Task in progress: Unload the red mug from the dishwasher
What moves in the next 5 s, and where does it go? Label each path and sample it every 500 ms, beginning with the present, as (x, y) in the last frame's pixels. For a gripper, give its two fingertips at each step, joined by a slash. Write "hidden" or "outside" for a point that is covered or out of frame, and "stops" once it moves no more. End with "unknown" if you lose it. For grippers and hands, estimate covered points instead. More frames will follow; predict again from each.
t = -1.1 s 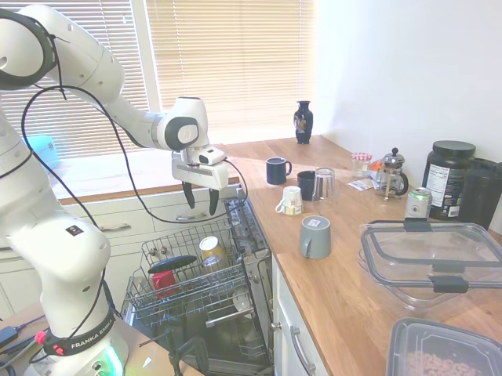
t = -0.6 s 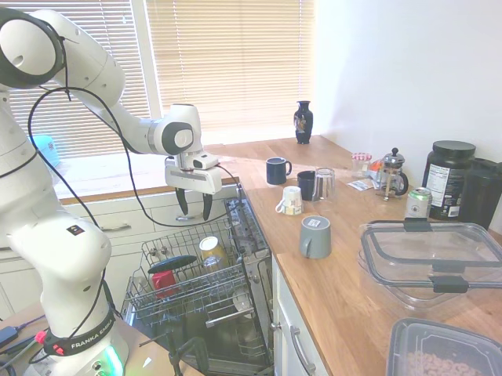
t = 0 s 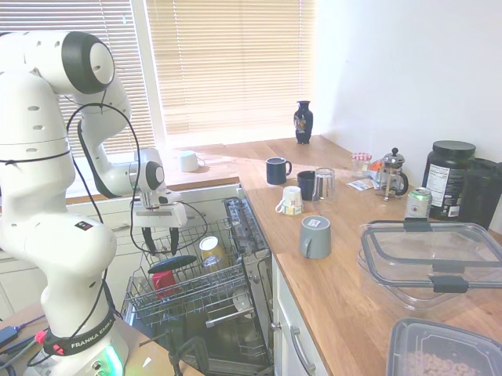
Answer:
red mug: (165, 284) (165, 284) (165, 284) (165, 282) (166, 280) (167, 275) (170, 261) (194, 215) (218, 202) (242, 193) (265, 184)
gripper: (172, 256)/(153, 255) (161, 277)/(140, 279) (172, 280)/(151, 285) (178, 285)/(157, 290) (173, 285)/(156, 288) (167, 283)/(161, 283) (174, 259)/(172, 259) (196, 219)/(194, 219) (231, 178)/(230, 178) (255, 176)/(254, 176) (267, 184)/(266, 185)

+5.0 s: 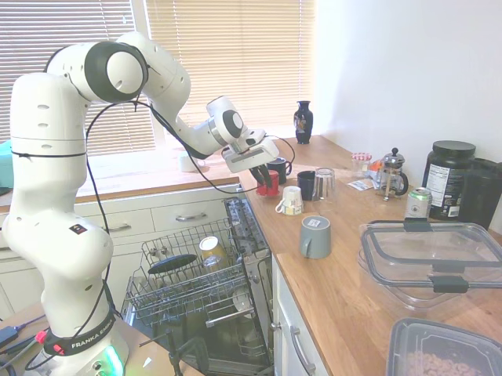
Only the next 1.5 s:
gripper: (268, 185)/(267, 185) (271, 192)/(270, 192) (268, 189)/(267, 189) (263, 181)/(255, 182)

